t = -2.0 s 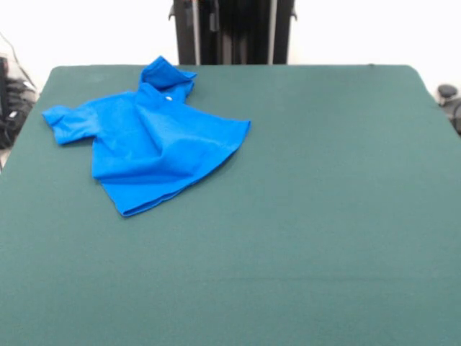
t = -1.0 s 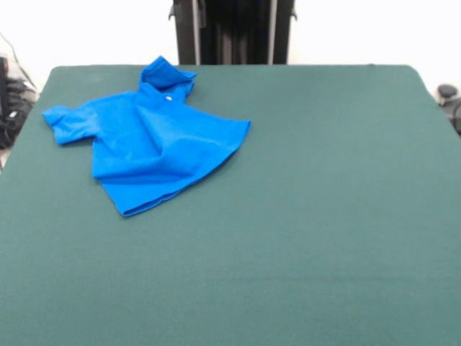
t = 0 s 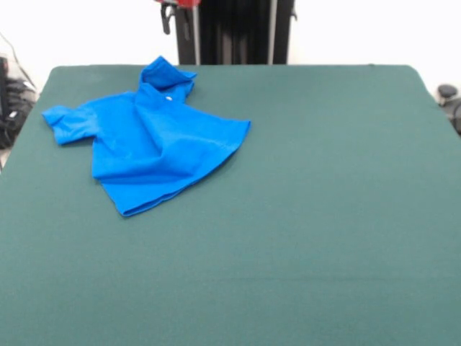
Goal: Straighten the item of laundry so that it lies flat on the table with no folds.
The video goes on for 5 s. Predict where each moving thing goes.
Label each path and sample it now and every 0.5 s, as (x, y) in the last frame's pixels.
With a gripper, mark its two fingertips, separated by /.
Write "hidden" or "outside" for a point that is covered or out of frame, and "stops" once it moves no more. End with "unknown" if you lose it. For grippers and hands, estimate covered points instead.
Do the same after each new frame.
gripper: (193, 43)/(177, 40) (190, 53)/(174, 50) (195, 62)/(179, 59) (191, 65)/(175, 63) (181, 61)/(166, 59) (173, 64)/(158, 62) (170, 76)/(155, 74) (180, 86)/(165, 84) (180, 87)/(165, 85) (160, 83)/(145, 80) (145, 66)/(129, 63)

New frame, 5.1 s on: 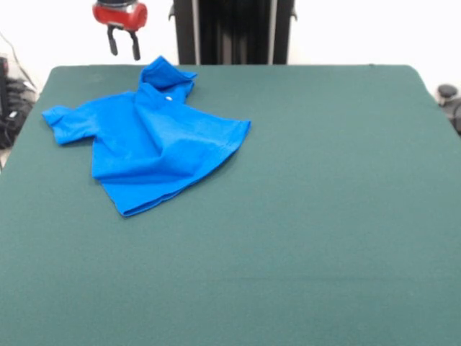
gripper: (143, 65)/(127, 62) (133, 64)/(117, 60) (133, 56)/(116, 52) (140, 55)/(123, 51) (151, 60)/(132, 55) (154, 61)/(136, 57) (167, 65)/(149, 62) (182, 70)/(163, 67) (190, 75)/(172, 73) (196, 77)/(178, 75) (196, 77)/(178, 75)

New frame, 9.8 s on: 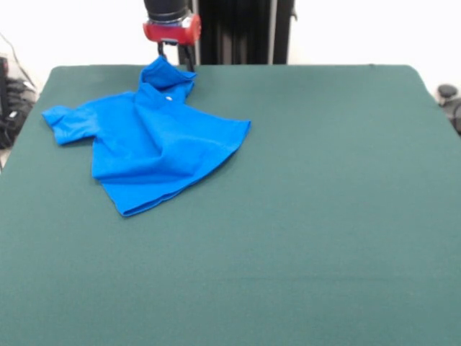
gripper: (194, 77)/(176, 76) (192, 78)/(174, 76) (188, 77)/(170, 75) (164, 67)/(146, 64) (152, 60)/(134, 56) (154, 60)/(136, 56) (158, 62)/(139, 58) (158, 64)/(138, 59) (157, 64)/(137, 59) (170, 71)/(150, 67) (188, 84)/(170, 81)

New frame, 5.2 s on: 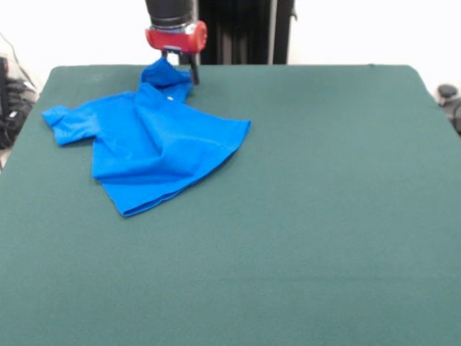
blue T-shirt: (151, 138) (153, 138) (153, 138) (153, 138) (148, 136) (146, 133) (146, 133) (151, 129) (174, 122) (187, 115) (190, 117)
gripper: (196, 87)/(177, 85) (198, 91)/(198, 91) (198, 91)/(198, 91) (195, 90)/(195, 90) (178, 75)/(178, 75) (169, 69)/(169, 69) (170, 68)/(170, 68) (187, 58)/(187, 58) (211, 42)/(211, 42) (229, 38)/(229, 38) (237, 47)/(237, 47)

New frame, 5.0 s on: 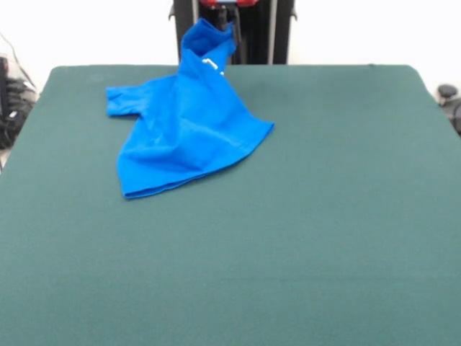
blue T-shirt: (190, 117) (194, 117) (200, 117) (200, 124) stops
gripper: (237, 47)/(237, 47) (246, 51)/(246, 51) (257, 53)/(257, 53) (269, 55)/(247, 56) (268, 57)/(246, 58) (272, 57)/(250, 58) (254, 58)/(233, 58) (243, 62)/(223, 61) (266, 63)/(244, 63) (271, 68)/(248, 67) (267, 92)/(243, 90)

